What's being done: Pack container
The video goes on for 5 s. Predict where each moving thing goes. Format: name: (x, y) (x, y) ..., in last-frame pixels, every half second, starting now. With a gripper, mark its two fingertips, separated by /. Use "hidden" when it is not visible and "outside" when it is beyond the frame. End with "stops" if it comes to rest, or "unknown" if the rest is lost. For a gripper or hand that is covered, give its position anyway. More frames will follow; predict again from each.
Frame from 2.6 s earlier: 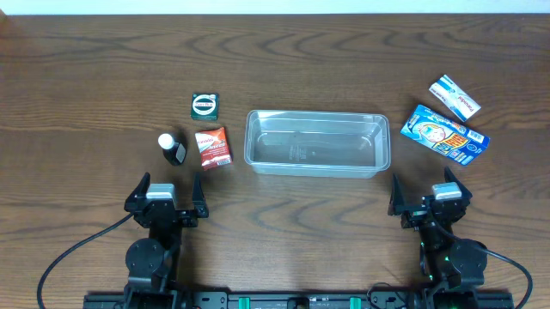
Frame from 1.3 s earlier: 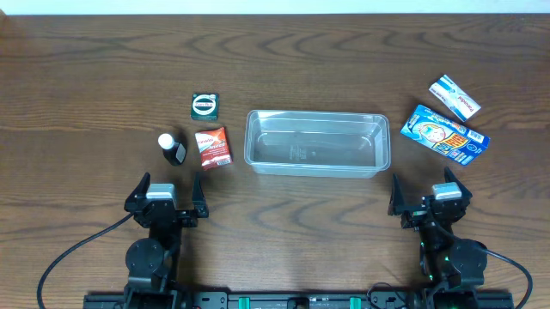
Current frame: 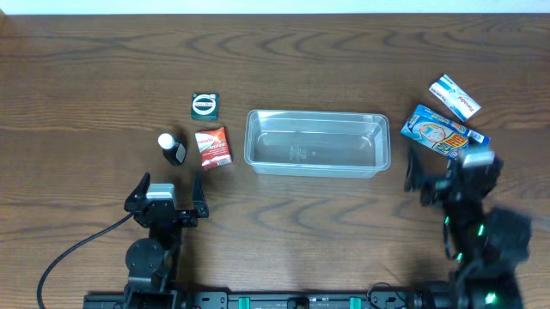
blue Kool Fever box: (445, 135) (445, 135) (445, 135) (445, 135) (444, 135) (443, 136) (439, 139) (440, 138) (442, 107) hidden hidden
robot's right gripper: (412, 147)/(466, 139) (397, 91)/(443, 85) (411, 112)/(449, 130) (459, 101)/(480, 141) (450, 104)/(466, 140) (438, 116)/(455, 148) (447, 129)/(454, 138) (447, 136)/(447, 136) (454, 105)/(454, 105) (381, 102)/(381, 102) (346, 126)/(346, 126)

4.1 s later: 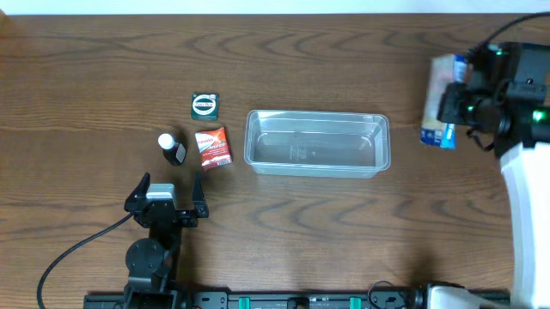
blue Kool Fever box: (443, 101) hidden hidden (339, 135) (342, 139) (342, 143) (342, 146) (342, 151) (343, 155) stops
robot's right gripper: (446, 95)/(446, 95) (366, 115)/(366, 115) (344, 129)/(344, 129) (333, 130)/(333, 130) (338, 135)/(338, 135) (338, 141)/(338, 141) (341, 145)/(341, 145) (340, 163)/(343, 122) (340, 150)/(348, 106) (329, 134)/(359, 94) (334, 143)/(355, 132)

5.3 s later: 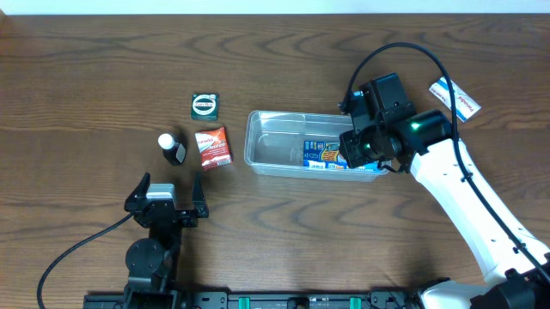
robot's right gripper: (342, 151)/(354, 148) (337, 160)/(345, 158) (334, 167)/(342, 165) (363, 89)/(410, 85) (443, 65)/(490, 63) (439, 91)/(478, 84) (436, 99)/(472, 91) (439, 105)/(461, 102) (445, 108)/(455, 108) (443, 109)/(461, 109) (446, 109)/(460, 109)

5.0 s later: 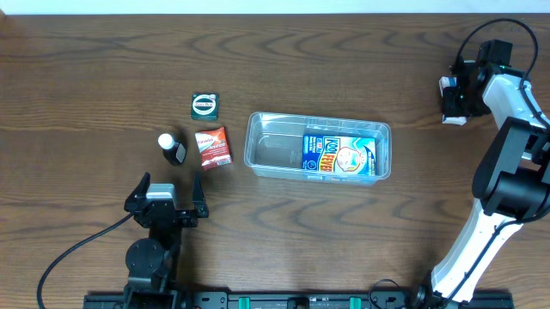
white Panadol box: (453, 101) (458, 75) (391, 88) (350, 140) (352, 164) stops
robot's left gripper: (152, 167)/(200, 170) (152, 167)/(200, 170) (152, 167)/(200, 170) (152, 167)/(200, 170) (152, 167)/(200, 170) (152, 167)/(200, 170) (152, 167)/(200, 170) (154, 166)/(202, 170) (155, 137)/(207, 145) (193, 113)/(234, 114) (201, 137)/(239, 129)
robot's right gripper: (446, 109)/(460, 109) (451, 84)/(466, 82) (378, 95)/(390, 86) (357, 151)/(364, 137) (354, 151)/(360, 134) (344, 139)/(360, 103) (445, 57)/(496, 61) (491, 60)/(541, 77) stops

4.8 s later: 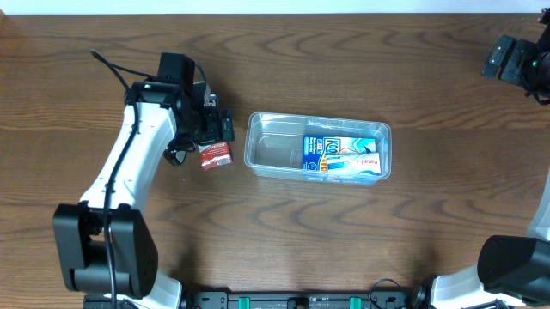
red Panadol box: (213, 149) (213, 149) (213, 148) (211, 147) (210, 146) (214, 136) (253, 133) (281, 144) (285, 150) stops
robot's left gripper: (200, 129)/(239, 124) (198, 144)/(235, 135) (199, 144)/(235, 136) (199, 146)/(234, 138) (205, 147)/(230, 142) (204, 128)/(232, 123) (256, 125)/(285, 128) (287, 129)/(316, 131) (281, 145)/(310, 145) (283, 146)/(310, 146) (280, 153)/(307, 153)

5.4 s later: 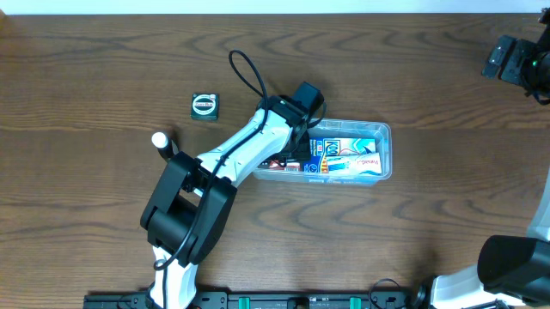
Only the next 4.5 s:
robot's left gripper: (283, 150)/(309, 150) (281, 150)/(311, 149) (277, 154)/(309, 153) (280, 129)/(317, 131) (189, 82)/(229, 79) (180, 76)/(218, 74) (188, 76)/(223, 74) (189, 85)/(224, 85) (194, 96)/(227, 94) (198, 98)/(226, 96)

